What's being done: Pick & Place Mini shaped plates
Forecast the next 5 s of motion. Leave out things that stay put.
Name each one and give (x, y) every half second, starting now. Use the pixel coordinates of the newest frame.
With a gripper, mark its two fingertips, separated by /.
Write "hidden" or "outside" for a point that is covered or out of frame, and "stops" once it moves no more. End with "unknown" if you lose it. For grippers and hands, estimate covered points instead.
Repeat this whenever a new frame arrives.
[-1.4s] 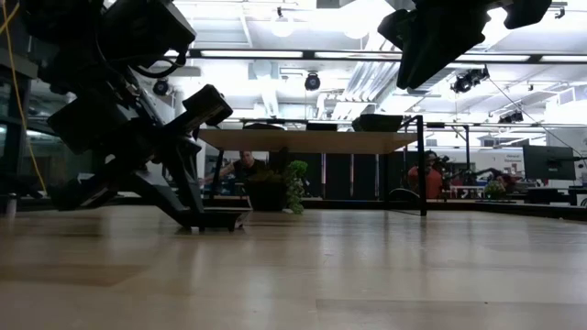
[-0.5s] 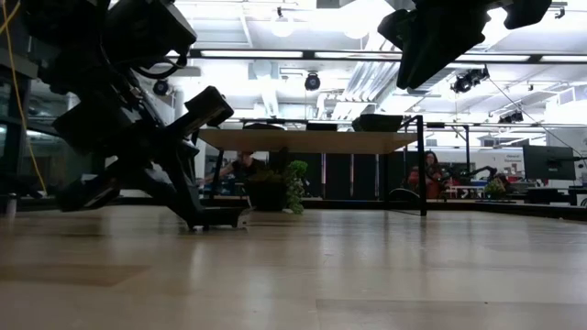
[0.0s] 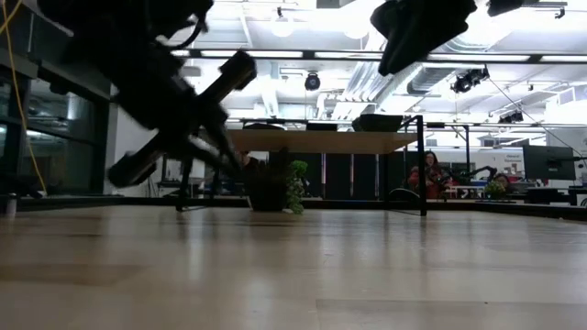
small black square plate: (258, 174) (279, 150) (299, 126) (320, 102) (314, 109) (308, 115) (308, 116) (307, 118) (309, 123) (320, 126) (332, 88)
robot's left gripper: (243, 179)/(242, 180) (283, 129)/(282, 130) (286, 123)/(286, 124) (296, 112)/(296, 113) (290, 121)/(289, 121) (286, 125)/(285, 126) (286, 125)/(285, 126) (286, 125)/(285, 126) (290, 120)/(283, 130) (277, 122)/(260, 140) (232, 118)/(213, 130)
robot's right gripper: (391, 73)/(383, 75) (377, 62)/(365, 63) (341, 86)/(323, 70) (321, 109)/(310, 89) (320, 108)/(311, 93) (320, 113)/(314, 104) (319, 114)/(315, 108) (318, 112)/(318, 112) (319, 118)/(319, 118) (331, 125)/(331, 125) (342, 79)/(342, 79)

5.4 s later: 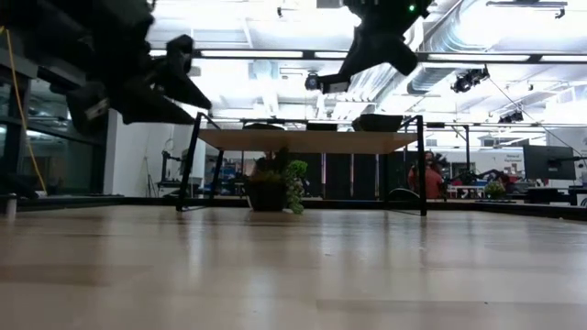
small black square plate: (333, 83) (324, 87) (323, 87) (323, 87) (322, 92) (320, 108) (319, 119) (320, 123) stops
robot's left gripper: (208, 106)/(193, 119) (178, 83)/(168, 95) (162, 69)/(154, 81) (149, 61)/(142, 72) (148, 75)/(138, 85) stops
robot's right gripper: (341, 75)/(341, 75) (329, 81)/(329, 81) (328, 81)/(328, 81) (328, 82)/(328, 82) (326, 80)/(326, 80) (323, 101)/(323, 101) (325, 115)/(325, 115) (324, 115)/(324, 115) (323, 108)/(323, 104) (365, 88)/(363, 89) (425, 96)/(425, 96)

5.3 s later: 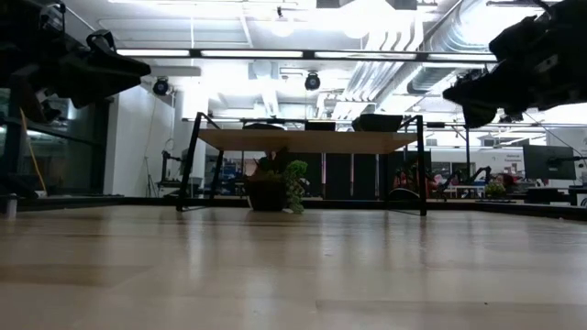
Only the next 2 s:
robot's right gripper: (443, 94)/(443, 94) (450, 115)/(449, 115) (445, 125)/(445, 126) stops

